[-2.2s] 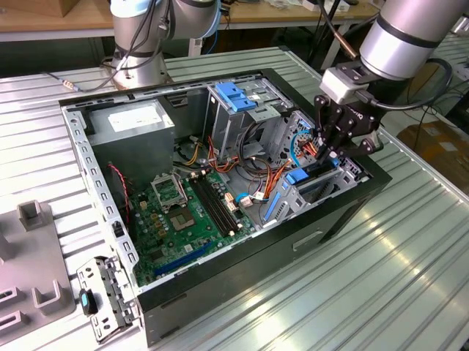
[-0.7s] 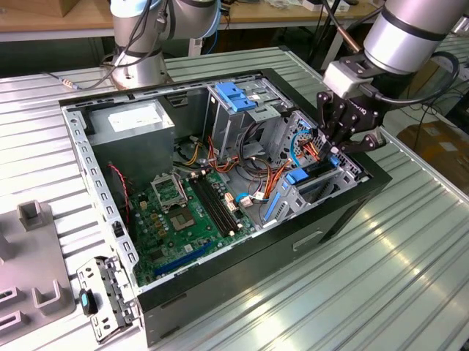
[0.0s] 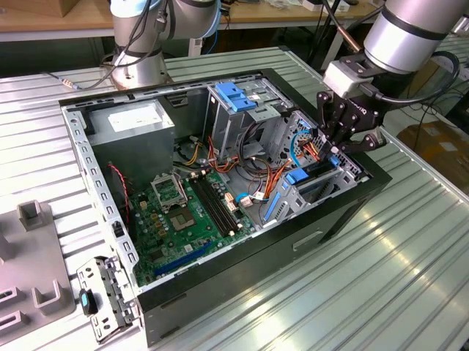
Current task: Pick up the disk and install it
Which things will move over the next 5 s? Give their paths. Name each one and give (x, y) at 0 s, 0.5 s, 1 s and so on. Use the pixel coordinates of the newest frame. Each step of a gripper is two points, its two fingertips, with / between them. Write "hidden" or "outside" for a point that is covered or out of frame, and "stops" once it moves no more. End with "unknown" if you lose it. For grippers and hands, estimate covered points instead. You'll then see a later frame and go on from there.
gripper: (326, 154)/(327, 154) (326, 154)/(326, 154) (323, 155)/(324, 156) (320, 156)/(321, 156) (323, 153)/(323, 153) (325, 147)/(325, 147) (327, 142)/(327, 143) (318, 142)/(318, 142) (314, 136)/(314, 137) (315, 131)/(315, 131) (313, 128)/(313, 128)

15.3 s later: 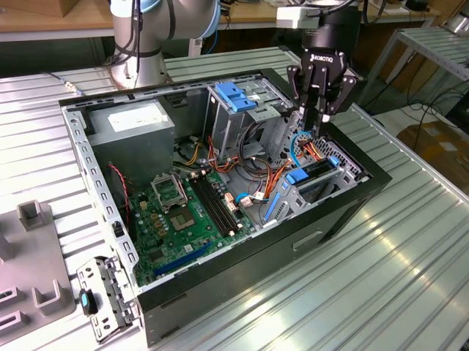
gripper: (309, 129)/(322, 134) (313, 133)/(319, 135) (313, 133)/(319, 135) (313, 133)/(319, 136) (310, 132)/(322, 136) (314, 134)/(317, 135) (314, 134)/(317, 135) (316, 136)/(319, 137) (314, 139)/(317, 140) (313, 141)/(316, 143) (314, 145)/(317, 147)

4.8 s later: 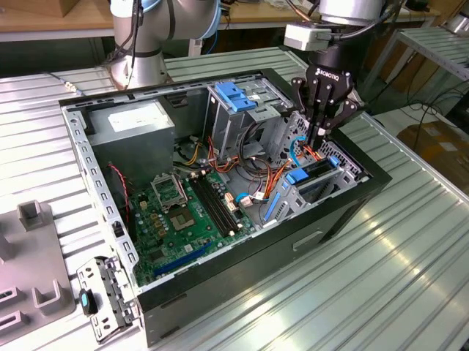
gripper: (313, 144)/(316, 145) (315, 147)/(317, 149) (316, 152)/(319, 154) (316, 154)/(319, 156) (316, 154)/(319, 156) (315, 154)/(318, 156) (311, 151)/(314, 153) (313, 153)/(316, 155) (313, 154)/(316, 156) (316, 155)/(318, 157) (316, 158)/(318, 161)

